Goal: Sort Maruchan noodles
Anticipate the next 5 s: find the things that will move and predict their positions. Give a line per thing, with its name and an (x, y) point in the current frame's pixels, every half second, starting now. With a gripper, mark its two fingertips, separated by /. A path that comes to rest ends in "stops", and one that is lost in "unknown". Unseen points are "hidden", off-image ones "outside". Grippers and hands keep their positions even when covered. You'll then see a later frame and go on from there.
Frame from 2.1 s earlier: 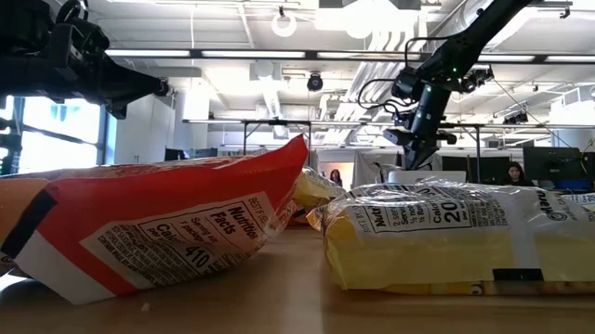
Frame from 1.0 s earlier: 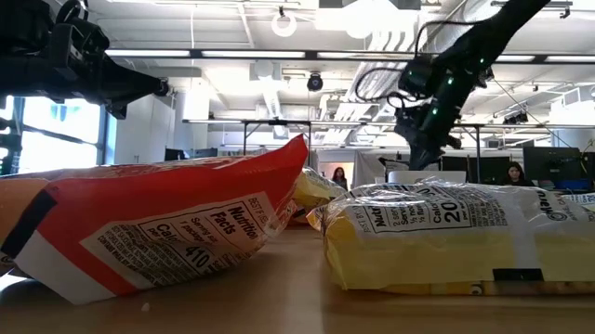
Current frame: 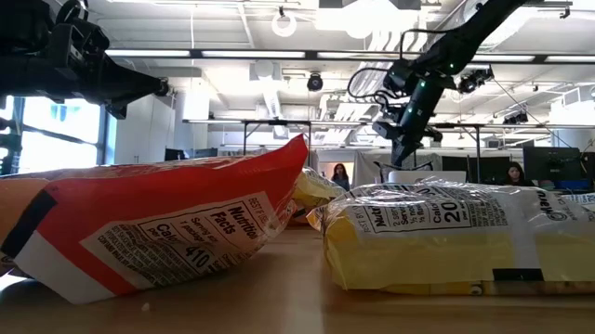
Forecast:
robot's left gripper: (162, 86)/(162, 85) (162, 86)/(162, 85) (162, 86)/(162, 84) (162, 86)/(162, 85) (163, 84)/(162, 83) (162, 55)/(161, 54) (168, 59)/(167, 57) (202, 88)/(202, 86) (254, 123)/(255, 122) (278, 165)/(279, 176) (283, 177)/(285, 195)
robot's right gripper: (393, 165)/(393, 165) (381, 140)/(381, 140) (377, 128)/(377, 128) (366, 109)/(366, 109) (363, 99)/(363, 99) (365, 108)/(365, 108) stops

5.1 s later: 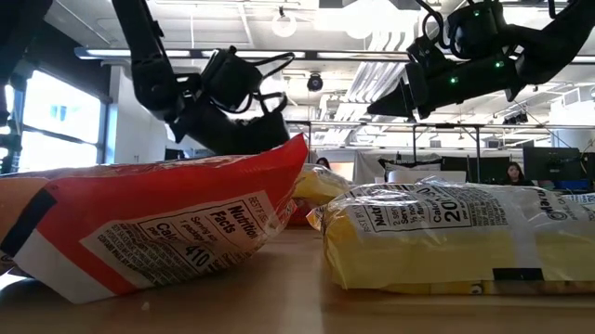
red Maruchan noodle packet: hidden hidden (262, 166) (219, 148) (202, 168) (196, 170) (188, 170) (188, 174) (190, 179) (187, 182) (184, 183)
robot's left gripper: (283, 178)/(286, 194) (283, 184)/(283, 185) (269, 123)/(269, 123) (226, 120)/(226, 120) (205, 144)/(205, 144) (199, 145)/(199, 145) (189, 145)/(189, 145) (184, 154)/(184, 154) (192, 160)/(192, 160) (194, 147)/(195, 150) (195, 137)/(195, 137)

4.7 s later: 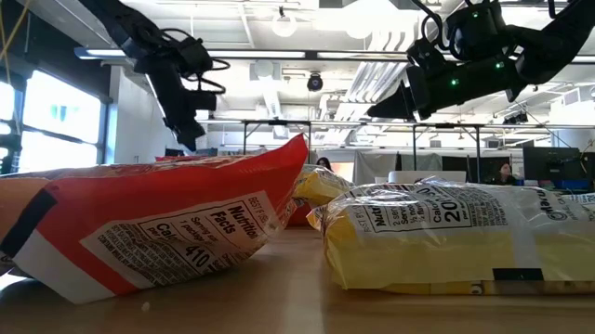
red Maruchan noodle packet: (184, 183) (184, 183) (183, 184) (173, 183) (166, 181) (165, 181) hidden (171, 183) stops
robot's left gripper: (194, 147)/(195, 148) (180, 157)/(180, 157) (200, 190)/(200, 190) (201, 186)/(201, 186) (184, 178)/(184, 178) (181, 189)/(181, 189) (174, 186)/(174, 186) (179, 193)/(179, 193) (206, 188)/(206, 188) (203, 172)/(203, 172) (183, 153)/(183, 153)

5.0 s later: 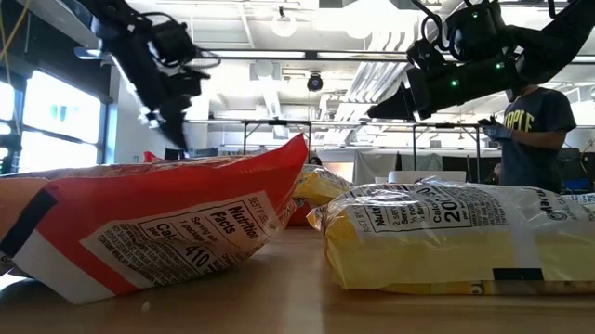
yellow Maruchan noodle packet: (307, 188) (307, 188) (307, 188) (307, 188) (307, 188) (309, 185) (319, 173) (338, 147) (343, 133) (340, 125) (416, 67)
robot's left gripper: (183, 153)/(183, 153) (146, 178)/(146, 178) (158, 155)/(158, 155) (227, 135)/(227, 135) (239, 166)/(238, 163) (269, 195)/(267, 195) (300, 155)/(300, 154) (326, 105)/(326, 105) (329, 96)/(329, 96) (328, 84)/(328, 83) (285, 47)/(283, 39)
robot's right gripper: (368, 114)/(368, 114) (368, 114)/(368, 114) (368, 115)/(368, 115) (366, 108)/(366, 108) (363, 102)/(364, 104) (354, 91)/(359, 99) (363, 87)/(370, 96) (356, 86)/(366, 89) (337, 112)/(348, 120) (336, 123)/(342, 128) (375, 71)/(377, 79)

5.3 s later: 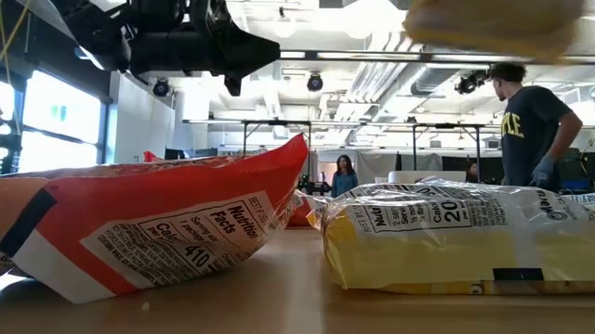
robot's left gripper: (281, 53)/(280, 47) (282, 48)/(282, 44) (283, 46)/(283, 43) (283, 49)/(283, 46) (283, 52)/(283, 49) (284, 53)/(283, 50) (283, 53)/(283, 50) (283, 53)/(283, 50) (283, 54)/(283, 51) (281, 60)/(281, 59) (277, 97)/(277, 96)
robot's right gripper: outside/(511, 3) outside outside outside outside outside outside outside outside (555, 101)/(553, 103) (393, 141)/(393, 141)

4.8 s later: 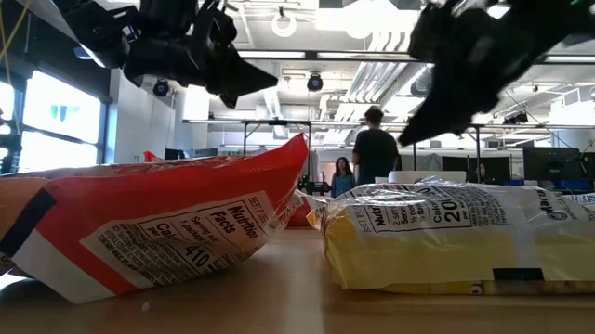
robot's left gripper: (278, 84)/(278, 84) (280, 124)/(280, 124) (280, 132)/(280, 132) stops
robot's right gripper: (398, 140)/(398, 140) (410, 140)/(410, 140) (422, 185)/(422, 178) (419, 189)/(419, 188) (412, 150)/(412, 150) (416, 177)/(420, 173) (415, 193)/(418, 190) (410, 170)/(410, 170) (413, 146)/(414, 147) (396, 166)/(415, 167) (407, 198)/(420, 195)

